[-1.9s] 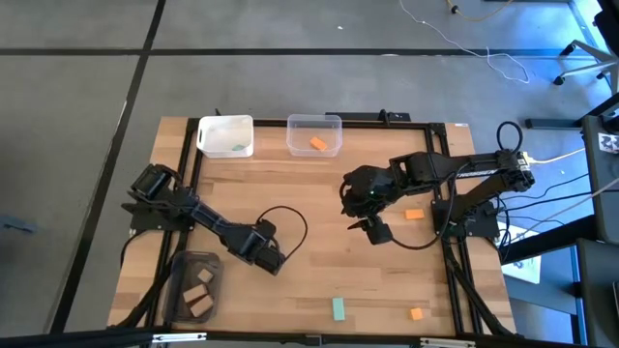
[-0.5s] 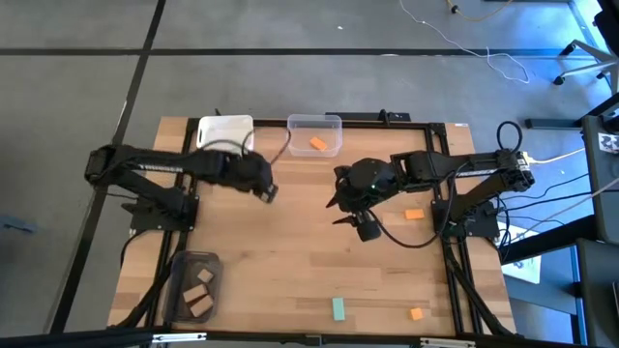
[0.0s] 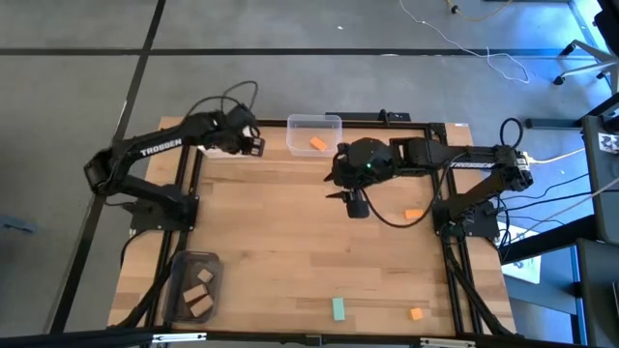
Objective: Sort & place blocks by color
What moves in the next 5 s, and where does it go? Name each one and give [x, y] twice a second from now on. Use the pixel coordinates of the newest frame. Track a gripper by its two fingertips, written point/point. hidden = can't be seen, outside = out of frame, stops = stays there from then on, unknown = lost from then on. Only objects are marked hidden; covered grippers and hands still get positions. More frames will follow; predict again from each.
robot's left gripper: [244, 148]/[250, 149] [233, 139]/[240, 140] [236, 145]/[243, 146] [235, 145]/[245, 146] [241, 135]/[252, 138] [254, 154]/[261, 161] [252, 184]/[257, 195] [249, 208]/[252, 220] [239, 219]/[240, 231] [235, 216]/[236, 228] [236, 215]/[236, 228]
robot's right gripper: [327, 198]/[325, 182] [321, 162]/[325, 147] [320, 160]/[325, 145] [321, 164]/[325, 148] [321, 164]/[324, 148] [342, 200]/[341, 186] [360, 257]/[352, 245] [360, 288]/[349, 281] [351, 300]/[340, 295] [346, 314]/[334, 310] [344, 316]/[332, 312]

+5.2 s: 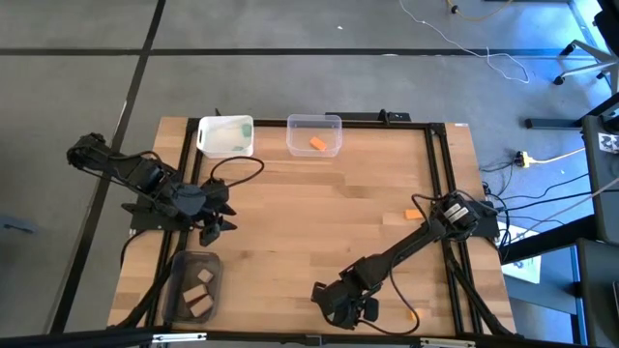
teal block: hidden hidden hidden [335, 309] hidden hidden [276, 194] [265, 188] [260, 182] stops
robot's left gripper: [236, 215]/[236, 227] [236, 215]/[236, 227] [236, 215]/[236, 227] [236, 215]/[236, 227] [236, 215]/[236, 227] [236, 215]/[237, 227] [247, 193]/[250, 205] [247, 176]/[254, 186] [249, 177]/[255, 185] [249, 182]/[255, 190] [255, 181]/[262, 189]
robot's right gripper: [343, 316]/[332, 312] [347, 314]/[335, 312] [345, 314]/[333, 313] [341, 313]/[329, 311] [329, 305]/[321, 301] [296, 255]/[292, 247] [280, 198]/[279, 190] [265, 187]/[264, 179] [262, 185]/[262, 176] [258, 183]/[257, 174] [257, 183]/[257, 174]

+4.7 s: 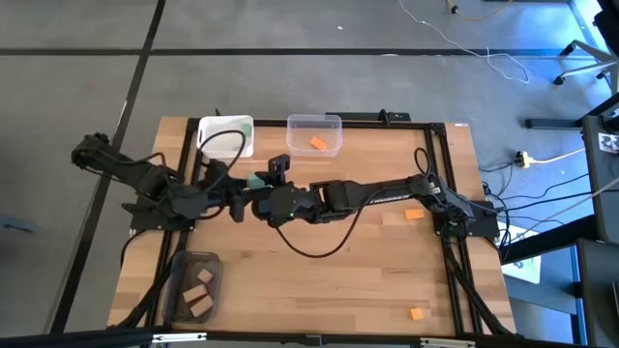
teal block: [257, 182] [256, 181] [256, 180] [255, 180] [254, 178] [251, 167] [238, 149] [223, 131] hidden hidden hidden
robot's left gripper: [254, 182]/[261, 190] [254, 179]/[260, 187] [255, 180]/[261, 188] [256, 178]/[260, 184] [255, 178]/[260, 184] [252, 170]/[257, 175] [237, 146]/[244, 150] [217, 129]/[225, 130] [223, 135]/[230, 136] [229, 135]/[236, 136] [232, 134]/[239, 135]
robot's right gripper: [257, 184]/[257, 174] [257, 183]/[256, 174] [256, 185]/[256, 176] [256, 185]/[256, 175] [257, 186]/[257, 172] [260, 180]/[261, 166] [287, 156]/[290, 141] [338, 141]/[345, 124] [366, 165]/[368, 147] [384, 166]/[386, 148] [385, 166]/[387, 148]

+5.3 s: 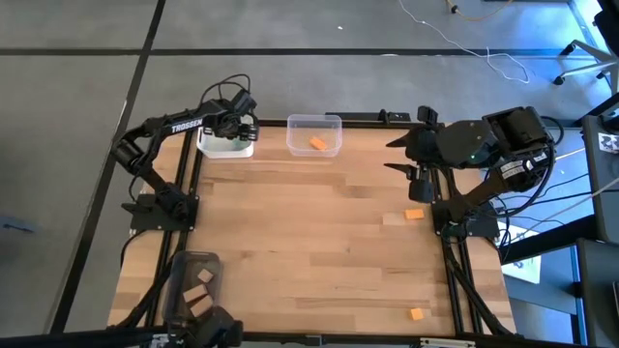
robot's left gripper: [230, 133]/[241, 135] [236, 127]/[247, 129] [250, 142]/[257, 150] [255, 156]/[261, 165] [255, 156]/[261, 165] [254, 153]/[261, 162] stops
robot's right gripper: [385, 166]/[387, 148] [384, 178]/[384, 161] [396, 199]/[396, 184] [420, 218]/[421, 205] [413, 227]/[412, 215] [409, 221]/[411, 210] [404, 209]/[414, 204] [402, 216]/[414, 215] [391, 216]/[401, 215] [369, 210]/[376, 206] [373, 208]/[375, 198]

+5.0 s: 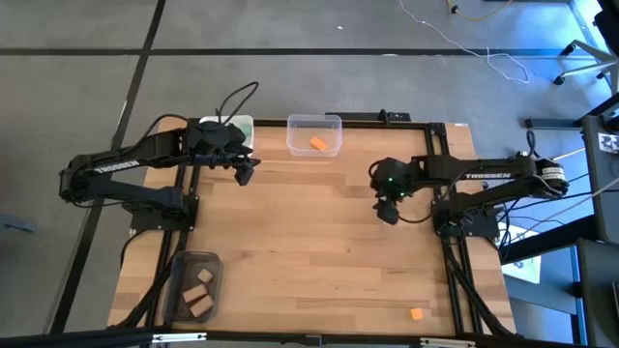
robot's right gripper: [373, 208]/[375, 198] [398, 202]/[398, 190] [389, 215]/[385, 203] [387, 217]/[382, 207] [383, 209]/[378, 199] [383, 207]/[378, 196] [381, 206]/[377, 196] [381, 208]/[376, 198] [378, 206]/[376, 199] [357, 192]/[356, 184] [327, 149]/[329, 140]

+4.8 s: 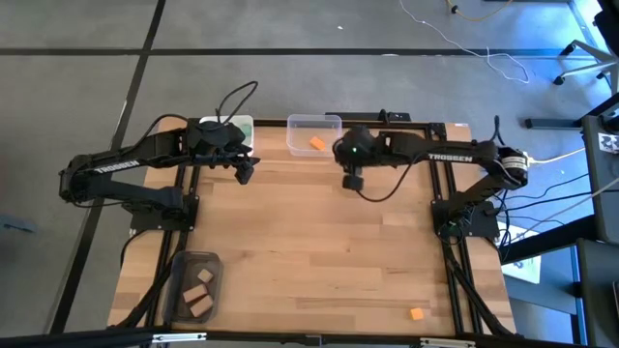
robot's left gripper: [252, 150]/[260, 159] [252, 150]/[260, 159] [252, 148]/[259, 158] [252, 148]/[260, 158] [252, 148]/[260, 158] [251, 152]/[258, 161] [248, 167]/[252, 178] [250, 174]/[252, 186] [250, 175]/[253, 187] [256, 172]/[258, 184] [256, 176]/[258, 187]
robot's right gripper: [341, 166]/[342, 157] [314, 127]/[317, 119] [313, 122]/[317, 116] [318, 135]/[321, 129] [321, 136]/[327, 127] [328, 146]/[331, 134] [339, 190]/[344, 177] [371, 239]/[377, 224] [429, 281]/[443, 274] [413, 314]/[426, 309] [417, 310]/[430, 306]

